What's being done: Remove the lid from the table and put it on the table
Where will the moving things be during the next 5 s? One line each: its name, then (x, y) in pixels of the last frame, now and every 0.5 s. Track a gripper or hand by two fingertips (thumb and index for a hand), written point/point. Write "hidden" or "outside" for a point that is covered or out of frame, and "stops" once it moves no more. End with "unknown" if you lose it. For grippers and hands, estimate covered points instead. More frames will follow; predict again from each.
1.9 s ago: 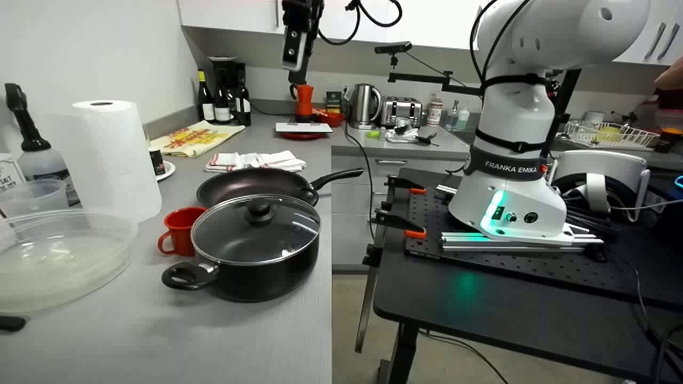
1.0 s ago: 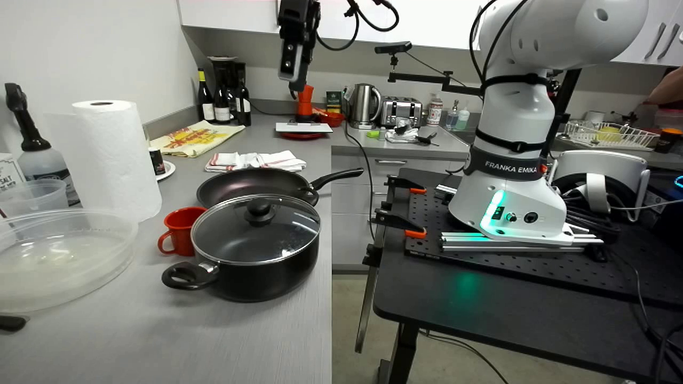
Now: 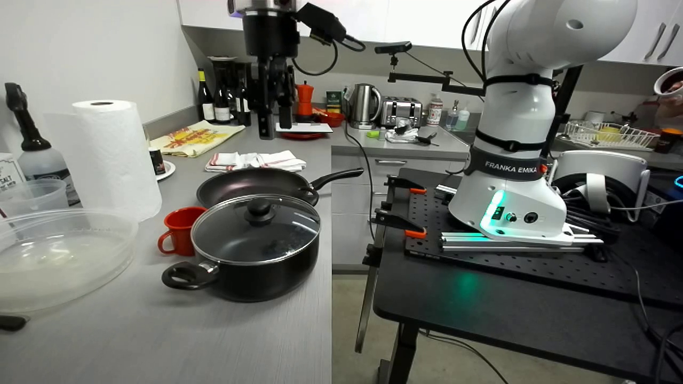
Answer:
white VR controller: (672, 87) (673, 102) (671, 116) (673, 120) (672, 122) (673, 123) (678, 119) (680, 117) (680, 117) (680, 111) (681, 95)
human hand: (673, 89)/(660, 97) (674, 103)/(661, 111) (672, 113)/(658, 122) (674, 117)/(661, 125) (674, 119)/(661, 128) (674, 119)/(661, 128) outside outside outside outside outside
gripper: (284, 129)/(267, 140) (285, 150)/(267, 167) (282, 163)/(264, 183) (276, 173)/(257, 194) (269, 182)/(250, 205) (263, 187)/(244, 211) (261, 193)/(243, 218) (262, 196)/(245, 222) (261, 204)/(249, 221) stops

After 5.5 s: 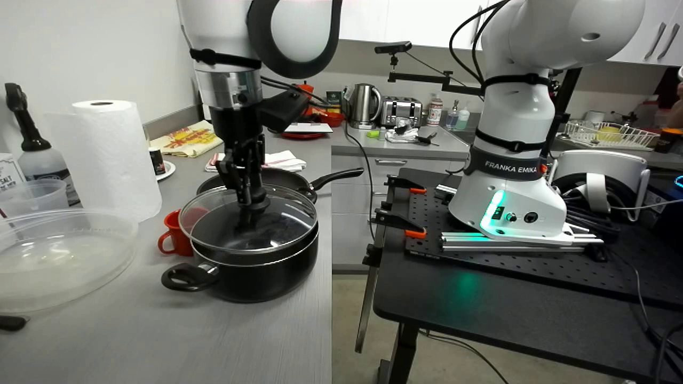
glass lid with black knob: (248, 218) (244, 207) (240, 206) (229, 214) (211, 233) (189, 262) (173, 288) (164, 311) (157, 331) (164, 336) (171, 340)
white VR controller: (682, 80) (682, 82) (682, 85) hidden hidden hidden hidden hidden hidden hidden (655, 79)
gripper: (254, 191)/(244, 203) (250, 177)/(241, 189) (247, 177)/(238, 190) (237, 181)/(228, 196) (220, 193)/(210, 212) (198, 217)/(188, 242) (181, 239)/(173, 269) (166, 267)/(161, 302) (162, 290)/(163, 328) (162, 291)/(163, 329) (175, 303)/(178, 341)

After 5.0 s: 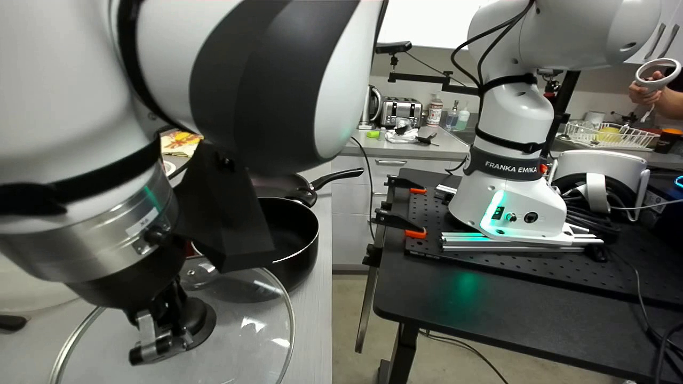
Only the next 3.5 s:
glass lid with black knob: (171, 340) (178, 358) (185, 375) (188, 382) (190, 376) (194, 368) (200, 365) (206, 371)
white VR controller: (655, 79) (662, 81) (668, 84) (655, 92) (642, 95) (633, 102) stops
human hand: (654, 76)/(634, 87) (663, 78)/(640, 89) (671, 81)/(647, 91) (655, 89)/(634, 101) (642, 91)/(623, 103) (632, 98)/(614, 111) stops
gripper: (175, 303)/(178, 341) (183, 322)/(189, 362) (183, 348)/outside (181, 366)/outside (180, 354)/outside (190, 342)/(196, 376) (199, 339)/(203, 371) (199, 330)/(207, 376)

